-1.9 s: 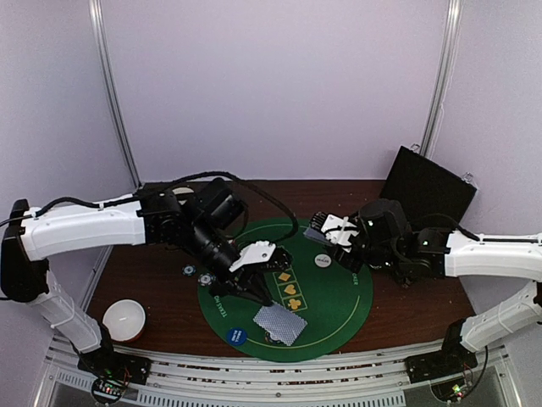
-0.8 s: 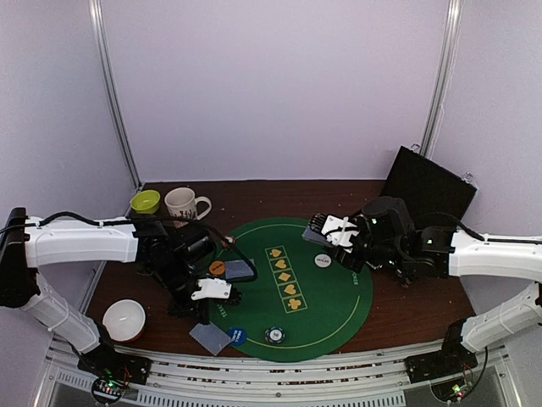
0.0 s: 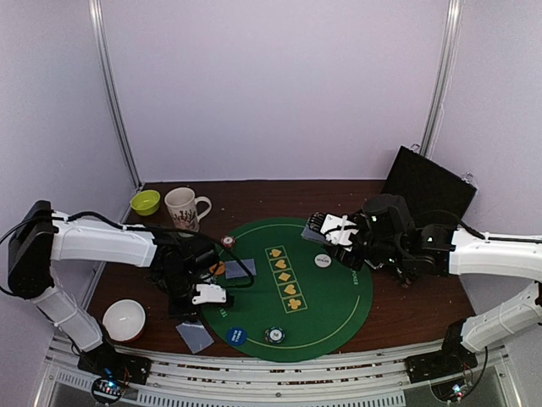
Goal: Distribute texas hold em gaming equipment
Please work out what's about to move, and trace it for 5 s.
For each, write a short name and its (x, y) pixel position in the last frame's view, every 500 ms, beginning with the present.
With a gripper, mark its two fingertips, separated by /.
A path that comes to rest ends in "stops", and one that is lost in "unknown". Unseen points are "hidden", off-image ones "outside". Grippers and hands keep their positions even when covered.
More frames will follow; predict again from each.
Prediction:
blue-backed playing card: (195, 335) (194, 334) (210, 308) (222, 279) (215, 315) (214, 328) stops
deck of blue-backed cards: (318, 235) (318, 234) (318, 235) (318, 235) (318, 235) (318, 234) (319, 233) (318, 234) (305, 240) (291, 245) (288, 244)
left gripper: (194, 321)/(192, 322) (194, 320)/(192, 321) (205, 295)/(203, 296) (211, 270)/(210, 271) (201, 311)/(200, 313) (199, 326)/(198, 328) (200, 326)/(199, 330) (219, 264)/(216, 269) (261, 216)/(259, 221) (280, 226)/(278, 232) (280, 231)/(277, 238)
right gripper: (311, 221)/(318, 239) (310, 220)/(317, 238) (310, 221)/(317, 239) (310, 222)/(317, 239) (310, 222)/(317, 239) (311, 222)/(317, 239) (312, 221)/(318, 238) (311, 222)/(317, 238) (297, 230)/(304, 245) (281, 235)/(290, 249) (278, 234)/(287, 248)

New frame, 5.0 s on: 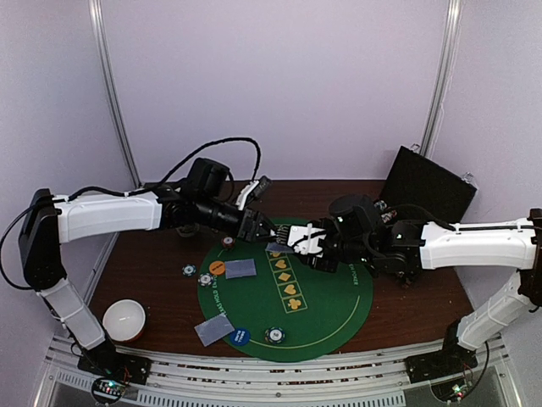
blue-backed playing card: (282, 243) (281, 242) (280, 241) (281, 238) (272, 237) (242, 240) (240, 254) (241, 263) (245, 266) stops
deck of blue-backed cards: (288, 244) (288, 244) (288, 244) (290, 242) (294, 240) (305, 236) (307, 235) (307, 235) (307, 235) (304, 238) (299, 241)
left gripper: (279, 231)/(277, 238) (279, 230)/(277, 234) (277, 228)/(277, 231) (274, 226)/(273, 229) (262, 226)/(262, 228) (231, 228)/(230, 231) (230, 243)/(229, 245) (231, 252)/(230, 254) (232, 257)/(230, 261) (243, 231)/(242, 235) (257, 219)/(255, 224)
right gripper: (278, 234)/(287, 248) (277, 235)/(287, 248) (277, 234)/(288, 248) (278, 232)/(289, 246) (283, 230)/(293, 244) (294, 226)/(304, 241) (296, 226)/(306, 240) (297, 226)/(306, 240) (298, 226)/(307, 240) (293, 229)/(303, 243) (288, 232)/(298, 246)

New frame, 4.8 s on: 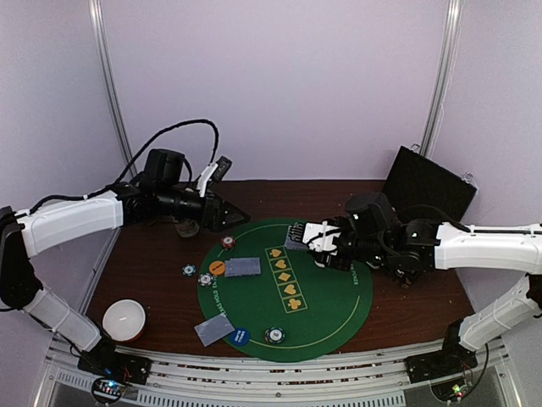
blue-backed playing card: hidden hidden (286, 244) (281, 242) (270, 232) (241, 258) (218, 302) (213, 319) (213, 324) (213, 329) (213, 331)
deck of blue-backed cards: (302, 240) (295, 243) (289, 245) (289, 244) (290, 241) (294, 234) (297, 234) (300, 235) (301, 236) stops
left gripper: (250, 216)/(248, 220) (267, 223)/(265, 228) (283, 229)/(280, 235) (277, 229)/(276, 232) (261, 219)/(260, 222) (227, 246)/(226, 249) (203, 293)/(202, 295) (200, 311)/(199, 313) (198, 318)/(197, 320) (196, 321)/(195, 326) (208, 275)/(206, 280)
right gripper: (290, 231)/(301, 245) (284, 234)/(294, 247) (279, 236)/(288, 249) (277, 234)/(288, 248) (279, 232)/(289, 245) (283, 226)/(293, 240) (286, 225)/(296, 239) (289, 227)/(299, 241) (291, 228)/(300, 241) stops

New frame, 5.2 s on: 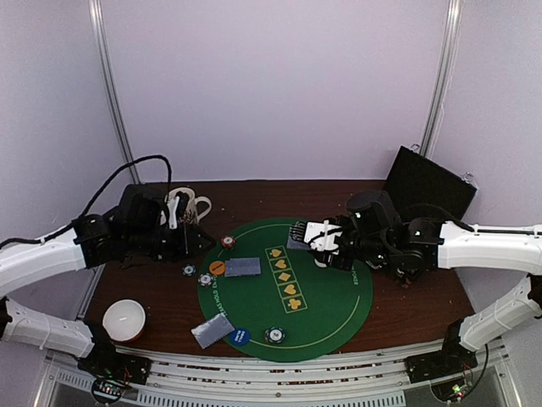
blue-backed card with black pips: hidden hidden hidden hidden (294, 237) (292, 237) (289, 236) (286, 230) (283, 223) (276, 218) (270, 217)
deck of blue-backed cards: (303, 239) (304, 237) (302, 237) (298, 237) (296, 237) (295, 237) (295, 237) (301, 234) (307, 230) (314, 228) (320, 226)
left gripper: (217, 242)/(214, 247) (259, 227)/(256, 232) (286, 212)/(284, 216) (289, 220)/(287, 224) (288, 225)/(285, 231) (287, 226)/(285, 230) (284, 226)/(283, 229) (278, 220)/(277, 222) (272, 213)/(271, 215) (262, 209)/(262, 211) (257, 209)/(256, 212)
right gripper: (292, 231)/(302, 244) (293, 228)/(303, 242) (291, 229)/(301, 242) (287, 227)/(297, 242) (285, 226)/(295, 242) (284, 225)/(294, 241) (283, 226)/(294, 241) (289, 223)/(300, 238) (296, 220)/(306, 235) (304, 216)/(313, 233) (311, 214)/(319, 231)

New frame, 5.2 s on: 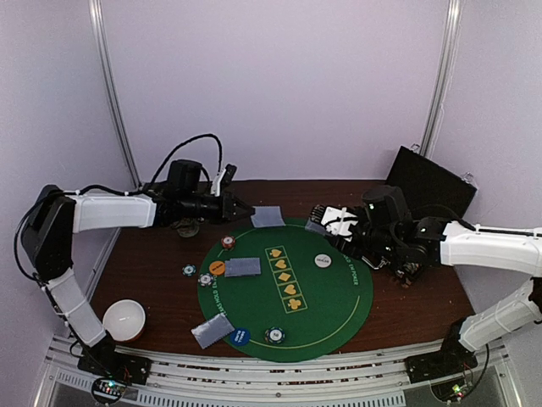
blue-backed card with black pips: (268, 216) (276, 237) (278, 241) (278, 242) (279, 243) (279, 243) (277, 234) (274, 209) hidden (279, 244) (281, 248)
left gripper: (255, 209)/(254, 212) (265, 231)/(264, 233) (267, 236)/(266, 239) (267, 238)/(267, 240) (268, 239)/(267, 242) (268, 239)/(267, 242) (268, 228)/(267, 231) (266, 210)/(266, 213) (266, 235)/(265, 237) (274, 248)/(273, 249) (278, 249)/(274, 252)

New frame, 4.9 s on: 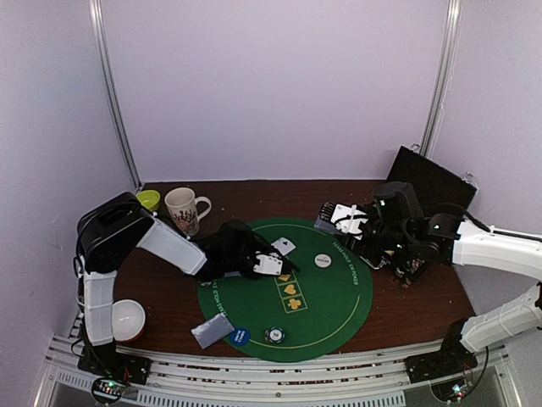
deck of blue-backed cards: (330, 224) (332, 222) (334, 221) (335, 220) (335, 220) (335, 220) (335, 221) (335, 221) (333, 222) (323, 224) (314, 226)
left gripper: (275, 250)/(274, 252) (286, 243)/(274, 253) (287, 229)/(274, 243) (285, 246)/(274, 261) (282, 252)/(268, 264) (278, 258)/(261, 267) (276, 254)/(258, 263) (273, 251)/(254, 259) (283, 233)/(271, 240) (306, 208)/(305, 213) (312, 215)/(309, 222)
right gripper: (323, 210)/(329, 228) (324, 209)/(331, 226) (327, 206)/(334, 225) (327, 207)/(334, 225) (328, 207)/(334, 225) (328, 207)/(334, 225) (328, 207)/(334, 225) (328, 208)/(335, 226) (325, 209)/(332, 227) (315, 211)/(322, 228) (306, 213)/(313, 231)

